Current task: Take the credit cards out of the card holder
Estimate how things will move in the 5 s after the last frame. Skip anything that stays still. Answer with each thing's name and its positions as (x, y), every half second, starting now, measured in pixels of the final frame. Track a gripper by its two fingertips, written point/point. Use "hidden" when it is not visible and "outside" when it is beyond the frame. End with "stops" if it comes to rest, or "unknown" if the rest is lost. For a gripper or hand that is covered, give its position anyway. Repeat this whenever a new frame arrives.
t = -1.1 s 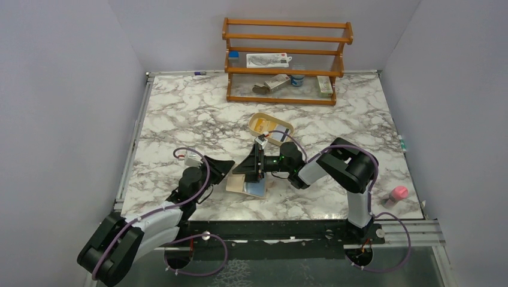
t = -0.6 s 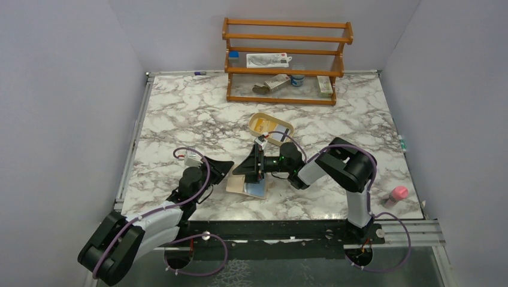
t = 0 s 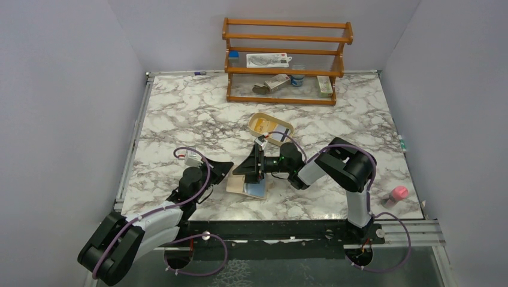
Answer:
robot's right gripper: (233, 173)/(236, 180) (236, 173)/(238, 181) (236, 172)/(239, 180) (229, 171)/(233, 181) (225, 164)/(228, 176) (232, 167)/(234, 178) (233, 166)/(235, 175) (234, 170)/(236, 176) stops

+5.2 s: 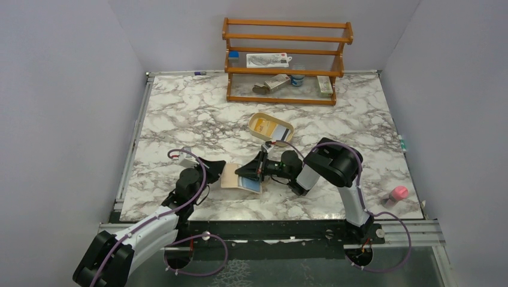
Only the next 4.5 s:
gold credit card: hidden hidden hidden (246, 182) (256, 146) (263, 120) (264, 123) stops
robot's left gripper: (224, 161)/(224, 161) (226, 164)/(226, 164) (227, 166)/(227, 166) (224, 165)/(224, 165) (223, 166)/(223, 166) (222, 167)/(222, 167) (222, 166)/(222, 166) (222, 167)/(222, 167) (223, 159)/(224, 158) (220, 142)/(241, 139)
robot's right gripper: (235, 172)/(235, 172) (240, 176)/(240, 176) (246, 181)/(246, 181) (246, 181)/(246, 181) (261, 155)/(261, 155) (272, 115)/(272, 115) (270, 123)/(270, 123) (263, 125)/(266, 128) (267, 110)/(274, 113) (277, 112)/(292, 113)

